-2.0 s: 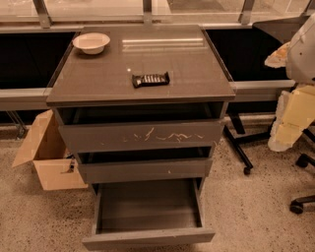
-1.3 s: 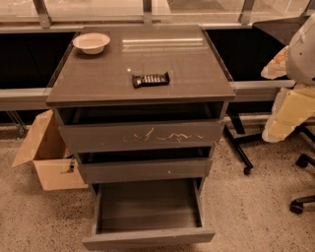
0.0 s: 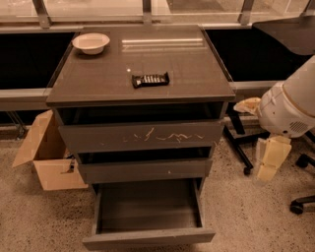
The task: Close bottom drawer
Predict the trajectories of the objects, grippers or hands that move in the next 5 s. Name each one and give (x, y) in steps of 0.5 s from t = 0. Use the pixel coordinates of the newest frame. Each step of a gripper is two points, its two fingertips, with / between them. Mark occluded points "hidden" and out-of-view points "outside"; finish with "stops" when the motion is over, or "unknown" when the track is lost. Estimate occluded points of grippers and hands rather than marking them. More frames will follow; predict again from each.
robot gripper with yellow fingers: (235, 108)/(259, 185) (228, 116)/(254, 191) (211, 140)/(241, 208) (197, 163)/(226, 227) (189, 175)/(219, 236) (182, 188)/(210, 241) (168, 213)/(190, 248) (171, 230)/(178, 241) (172, 236)/(174, 240) (171, 239)/(173, 242) (167, 245)/(170, 248)

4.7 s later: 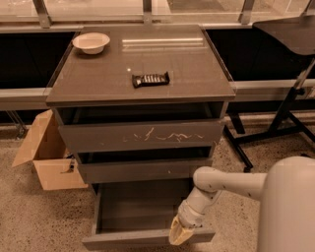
grey wooden drawer: (149, 214) (149, 214) (149, 214) (148, 213) (148, 212) (148, 210) (148, 209) (148, 207) (148, 201) stops
robot gripper with yellow fingers: (170, 241)/(172, 244) (166, 247)/(169, 250) (164, 250)/(167, 250) (166, 250)/(168, 250) (166, 250)/(168, 250) (168, 246)/(170, 249) (168, 245)/(171, 249) (168, 239)/(173, 250) (169, 223)/(179, 250) (171, 229)/(179, 250) (174, 228)/(178, 239)

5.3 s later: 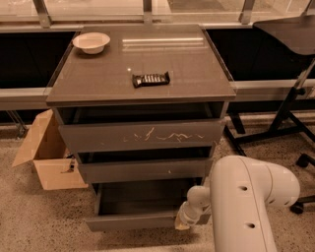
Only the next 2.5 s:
grey wooden drawer: (148, 201) (148, 197) (147, 192) (148, 189) stops
robot gripper with yellow fingers: (176, 226)/(178, 229) (176, 219)/(178, 221) (176, 211)/(177, 214) (176, 208)/(177, 212) (176, 205)/(177, 214) (175, 202)/(176, 217)

